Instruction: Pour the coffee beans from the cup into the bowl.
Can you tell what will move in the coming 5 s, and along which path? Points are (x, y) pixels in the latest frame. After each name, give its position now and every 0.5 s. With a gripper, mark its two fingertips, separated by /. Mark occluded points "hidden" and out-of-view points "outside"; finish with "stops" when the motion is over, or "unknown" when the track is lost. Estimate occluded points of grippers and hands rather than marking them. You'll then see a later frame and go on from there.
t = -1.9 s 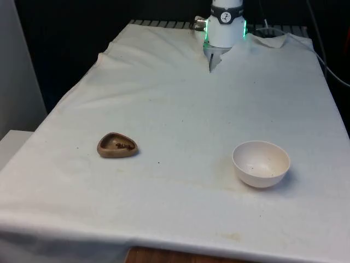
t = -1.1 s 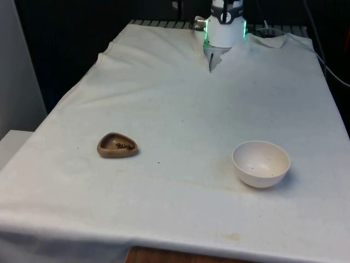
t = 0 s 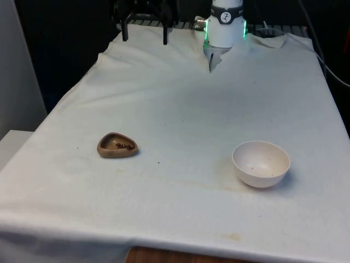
black robot gripper: (125, 40)/(165, 44) (113, 62)/(152, 67) (109, 79)/(147, 84) (103, 89)/(142, 92) (97, 99)/(136, 101) (91, 110)/(130, 110) (82, 122)/(121, 122) (80, 126)/(117, 127) (79, 127)/(115, 129) (82, 131)/(117, 133) (79, 137)/(114, 140)

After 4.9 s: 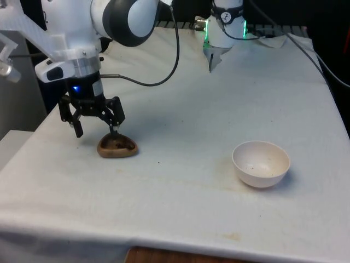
small brown wooden cup: (118, 145) (118, 145) (118, 145) (118, 145) (118, 145) (117, 140) (116, 134) (117, 127) (122, 113) (130, 93) (143, 76)
coffee beans: (125, 146) (125, 146) (125, 146) (125, 146) (125, 146) (124, 141) (124, 135) (125, 127) (130, 113) hidden hidden
black robot gripper: (80, 136)/(115, 139) (75, 141)/(108, 144) (77, 142)/(109, 144) (79, 142)/(110, 144) (86, 145)/(107, 146) (89, 140)/(106, 141) (93, 135)/(105, 136) (97, 129)/(105, 129) (102, 116)/(110, 115) (108, 97)/(116, 95) (120, 81)/(129, 78)

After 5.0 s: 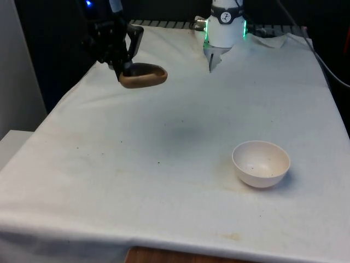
small brown wooden cup: (143, 76) (158, 66) (179, 67) (200, 69) (229, 74) (246, 94) (246, 105) (242, 109) (241, 115) (240, 119) (239, 123)
coffee beans: hidden hidden hidden hidden hidden (252, 95) (252, 107) (248, 112) (247, 118) (245, 122) (244, 126)
black robot gripper: (120, 81)/(129, 78) (134, 72)/(143, 70) (153, 72)/(163, 70) (173, 75)/(183, 72) (201, 80)/(211, 78) (218, 99)/(228, 97) (219, 107)/(229, 107) (215, 109)/(226, 109) (216, 112)/(226, 112) (217, 114)/(226, 115) (217, 115)/(225, 117)

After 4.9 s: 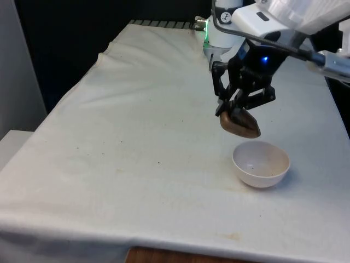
small brown wooden cup: (240, 122) (236, 124) (232, 127) (232, 127) (244, 129) (253, 131) (256, 131) (255, 132) (257, 131) (262, 132) (261, 132)
coffee beans: (244, 125) (241, 128) (237, 130) (237, 131) hidden hidden hidden hidden hidden hidden hidden
black robot gripper: (217, 115)/(226, 117) (215, 115)/(224, 118) (213, 115)/(221, 118) (215, 114)/(223, 117) (228, 114)/(236, 118) (239, 114)/(246, 118) (243, 114)/(248, 118) (242, 113)/(247, 118) (244, 112)/(249, 117) (250, 112)/(253, 117) (250, 112)/(253, 117)

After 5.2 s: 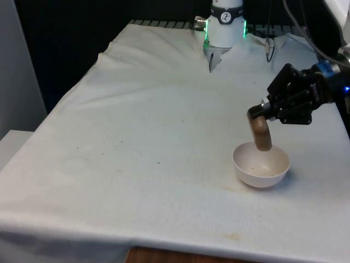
small brown wooden cup: (260, 132) (259, 129) (258, 126) (255, 126) (253, 124) (254, 121) (260, 118) (262, 114) (259, 110) (255, 105) (244, 106)
black robot gripper: (249, 112)/(253, 117) (250, 108)/(254, 114) (250, 106)/(254, 111) (249, 106)/(253, 112) (248, 105)/(252, 111) (250, 101)/(254, 106) (257, 97)/(260, 103) (258, 92)/(262, 98) (254, 87)/(257, 92) (249, 81)/(253, 86) (237, 82)/(241, 88)

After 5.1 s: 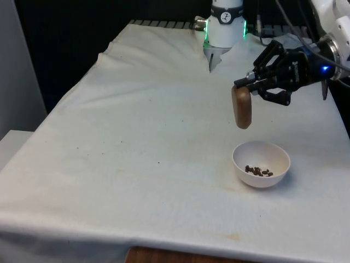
small brown wooden cup: (242, 107) (226, 110) (214, 114) (209, 110) (211, 106) (208, 107) (206, 108) (204, 109) (197, 109) (189, 110) (183, 110)
black robot gripper: (235, 83)/(238, 89) (218, 87)/(221, 94) (205, 92)/(209, 99) (199, 89)/(203, 95) (200, 85)/(205, 92) (197, 87)/(202, 94) (193, 89)/(199, 96) (190, 91)/(196, 98) (182, 93)/(188, 99) (174, 94)/(181, 99) (167, 95)/(174, 100)

